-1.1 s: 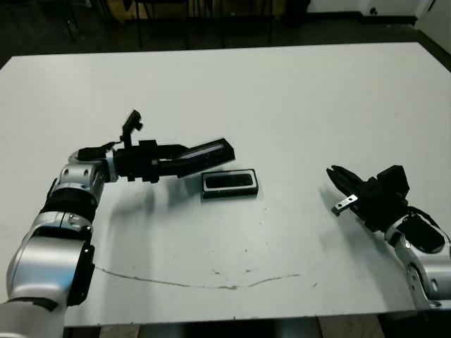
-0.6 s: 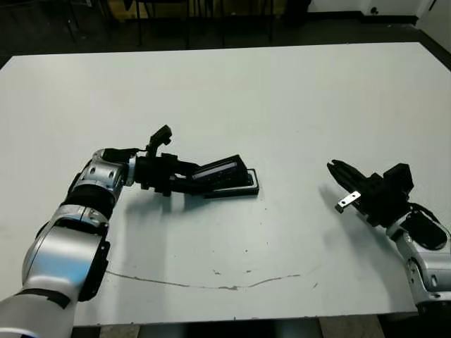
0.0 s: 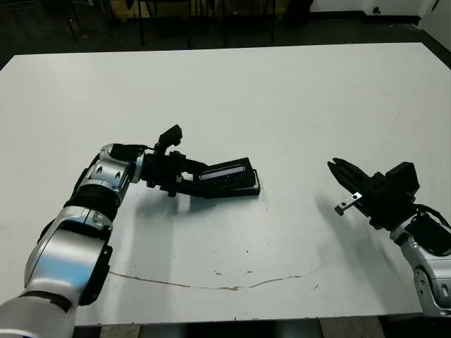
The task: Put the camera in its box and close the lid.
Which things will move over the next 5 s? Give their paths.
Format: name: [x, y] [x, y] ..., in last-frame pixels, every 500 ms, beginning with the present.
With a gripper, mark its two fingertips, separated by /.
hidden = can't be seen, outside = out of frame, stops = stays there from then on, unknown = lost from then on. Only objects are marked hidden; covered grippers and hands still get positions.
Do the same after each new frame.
black box lid: [224, 176] [227, 177] [235, 181] [236, 182] [231, 182] stops
left gripper: [214, 168]/[216, 191] [216, 169]/[222, 193] [223, 173]/[229, 199] [225, 173]/[230, 198] [216, 166]/[217, 200] [178, 150]/[184, 188] [161, 103]/[187, 123] [221, 120]/[228, 121] [223, 151]/[228, 151] [189, 159]/[194, 161] [116, 120]/[123, 121]
right gripper: [328, 162]/[333, 158] [328, 166]/[333, 163] [330, 158]/[336, 154] [328, 162]/[334, 158] [327, 165]/[332, 162] [322, 158]/[328, 154] [315, 155]/[321, 151] [314, 161]/[319, 157] [311, 158]/[317, 154] [309, 156]/[314, 152] [306, 140]/[312, 137]

